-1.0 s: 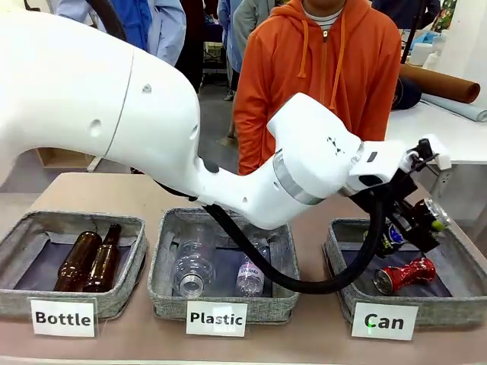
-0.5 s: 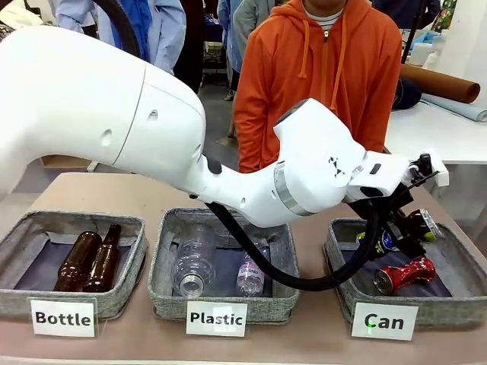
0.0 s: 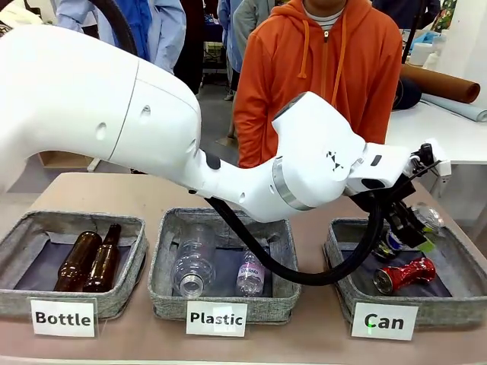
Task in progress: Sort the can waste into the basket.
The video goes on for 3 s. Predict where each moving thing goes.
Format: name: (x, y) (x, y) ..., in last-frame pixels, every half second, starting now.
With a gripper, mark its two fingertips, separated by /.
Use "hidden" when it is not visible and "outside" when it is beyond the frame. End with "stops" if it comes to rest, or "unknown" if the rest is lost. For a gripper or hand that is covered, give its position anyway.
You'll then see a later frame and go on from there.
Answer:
black drink can: (407, 232) (402, 269) (400, 284) stops
crushed red can: (405, 275) (402, 262) (396, 254) stops
robot's left gripper: (427, 245)/(416, 225) (421, 232)/(404, 204) (373, 194)/(355, 175) (217, 114)/(207, 120) (56, 143)/(60, 170) stops
robot's right gripper: outside outside outside (415, 202)/(419, 162) (316, 199)/(311, 163) stops

